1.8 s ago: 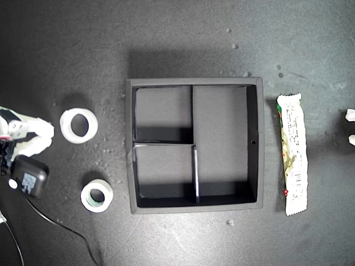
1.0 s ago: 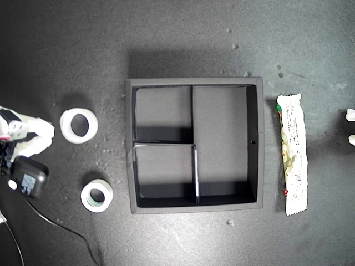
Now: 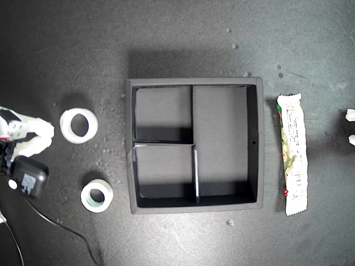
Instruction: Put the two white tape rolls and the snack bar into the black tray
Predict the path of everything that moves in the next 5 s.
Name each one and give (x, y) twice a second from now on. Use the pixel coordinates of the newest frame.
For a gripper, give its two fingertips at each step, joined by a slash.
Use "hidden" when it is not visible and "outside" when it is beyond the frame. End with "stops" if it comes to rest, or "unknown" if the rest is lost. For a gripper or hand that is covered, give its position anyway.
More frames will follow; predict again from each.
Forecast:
thin white tape roll: (79, 126) (79, 126) (79, 126) (79, 126) (79, 126) (75, 121) (75, 121) (78, 122) (107, 126) (146, 124) (160, 119)
wrapped snack bar: (293, 155) (293, 155) (293, 155) (293, 155) (293, 155) (293, 155) (293, 155) (295, 152) (305, 166) (288, 200) (243, 198)
robot's left gripper: (45, 137)/(45, 136) (46, 140)/(46, 140) (55, 156)/(55, 155) (59, 144)/(61, 138) (69, 146)/(73, 136) (69, 137)/(74, 127) (76, 137)/(77, 135) (71, 137)/(72, 136) (104, 139)/(105, 138) (134, 141)/(135, 140) (147, 137)/(148, 135)
robot's right gripper: (350, 139)/(350, 127) (351, 132)/(351, 131) (339, 129)/(339, 129) (354, 134)/(354, 133) (348, 184)/(338, 170) (334, 190)/(322, 177) (323, 171)/(309, 155) (309, 168)/(295, 153) (301, 175)/(298, 172) (294, 213)/(291, 211) (236, 207)/(232, 205)

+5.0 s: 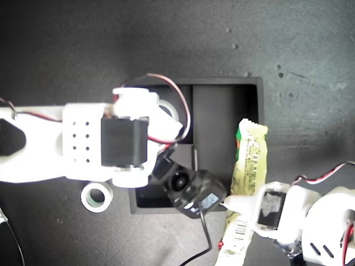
thick white tape roll: (97, 196) (97, 196) (97, 196) (97, 196) (97, 196) (97, 196) (96, 194) (94, 192) (73, 189) (65, 180) (97, 181)
wrapped snack bar: (243, 198) (226, 184) (218, 169) (216, 154) (215, 151) stops
robot's left gripper: (147, 137)/(148, 135) (149, 137)/(158, 125) (88, 162)/(98, 145) (75, 212)/(83, 199) (84, 225)/(91, 213) (87, 222)/(94, 210) (91, 215)/(98, 204) (94, 200)/(98, 193) (75, 198)/(75, 197) (67, 189)/(68, 187) (106, 199)/(107, 197)
robot's right gripper: (236, 207)/(232, 205) (236, 206)/(214, 195) (285, 219)/(256, 204) (353, 166)/(353, 165) outside outside (354, 152)/(354, 152) (350, 139)/(350, 139) stops

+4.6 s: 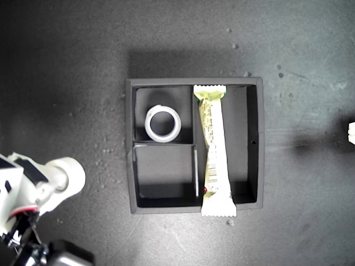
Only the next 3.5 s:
thick white tape roll: (64, 178) (106, 182) (147, 185) (167, 185) (172, 182) stops
robot's left gripper: (67, 189)/(68, 187) (119, 198)/(120, 197) (155, 198)/(156, 197) (171, 208)/(183, 196) (160, 213)/(175, 197) (28, 178)/(32, 166) (47, 155)/(48, 155) (43, 151)/(43, 151)

